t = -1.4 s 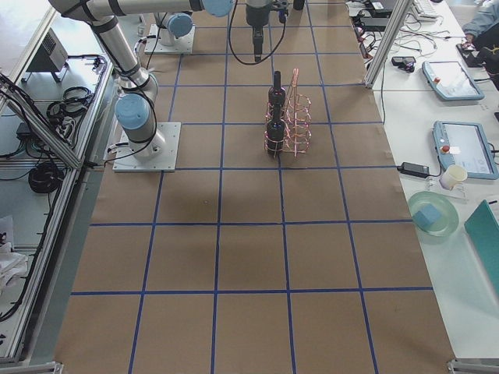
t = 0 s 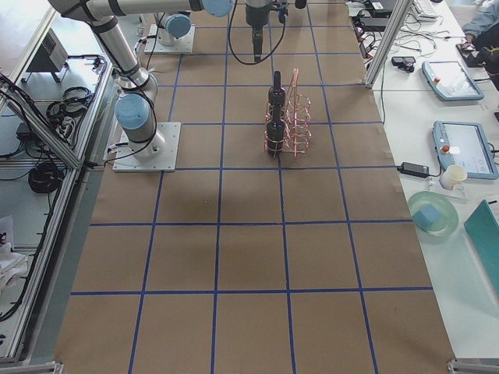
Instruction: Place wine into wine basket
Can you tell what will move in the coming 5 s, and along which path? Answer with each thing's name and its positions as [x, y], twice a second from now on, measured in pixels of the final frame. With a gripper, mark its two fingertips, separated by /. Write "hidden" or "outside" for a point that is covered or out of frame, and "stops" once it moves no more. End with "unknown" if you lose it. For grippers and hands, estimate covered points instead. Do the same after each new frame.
dark wine bottle: [300, 2] [300, 6] [290, 19] [278, 33] [270, 39] [265, 41] stops
robot's left gripper: outside outside [293, 1]/[294, 4] [280, 16]/[280, 20] [269, 16]/[270, 20] [268, 19]/[268, 23] [267, 20]/[268, 24] [267, 3]/[268, 14] outside outside outside
robot's right gripper: [257, 47]/[257, 63] [257, 48]/[257, 63] [257, 48]/[257, 63] [257, 47]/[257, 63] [257, 48]/[257, 64] [257, 49]/[257, 64] [257, 49]/[257, 64] [258, 47]/[256, 62] [260, 37]/[256, 52] [256, 25]/[253, 39] [255, 6]/[250, 19]

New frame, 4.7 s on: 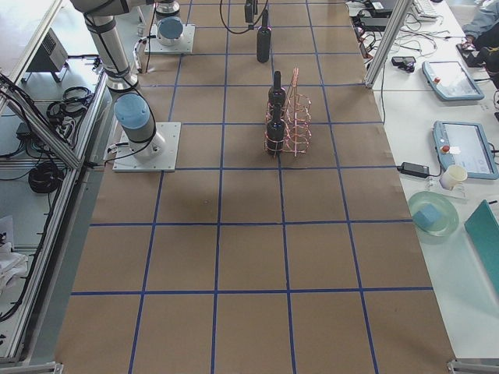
robot's right gripper: [255, 15]/[251, 29] [253, 3]/[247, 16] [255, 6]/[251, 19] [262, 13]/[260, 25] [264, 15]/[263, 26] [264, 18]/[263, 27] [266, 18]/[265, 26] [266, 19]/[265, 26] [265, 20]/[265, 24] [266, 14]/[266, 19] [265, 13]/[264, 18]

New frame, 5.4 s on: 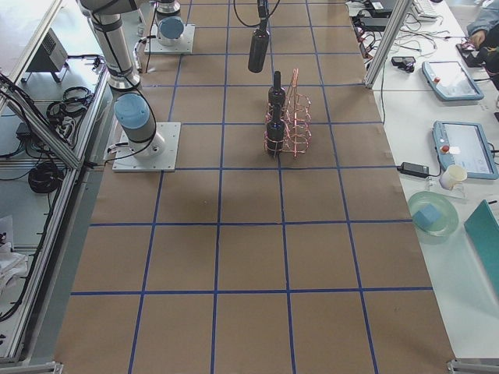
dark wine bottle: [258, 48] [256, 60] [256, 69] [262, 75] [268, 80] [274, 84] [276, 88] [278, 92] [279, 96] [280, 98] [280, 100]
robot's right gripper: [265, 23]/[264, 27] [262, 32]/[262, 37] [263, 45]/[265, 50] [271, 55]/[273, 61] [275, 56]/[277, 62] [277, 59]/[280, 64] [279, 61]/[282, 67] [282, 66]/[285, 72] [282, 70]/[285, 76] [282, 73]/[285, 78] [283, 75]/[286, 81]

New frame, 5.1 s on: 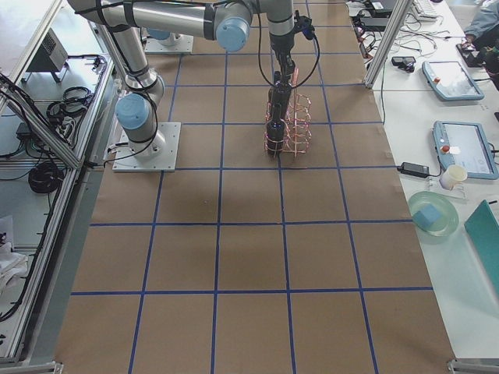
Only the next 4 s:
dark wine bottle: [280, 100] [279, 104] [279, 107] [278, 110] [277, 113] stops
robot's right gripper: [284, 75]/[287, 81] [283, 79]/[286, 84] [282, 83]/[285, 89] [282, 87]/[285, 93] [281, 90]/[284, 95] [280, 92]/[283, 98] [280, 87]/[286, 98] [277, 60]/[283, 77] [262, 42]/[265, 58]

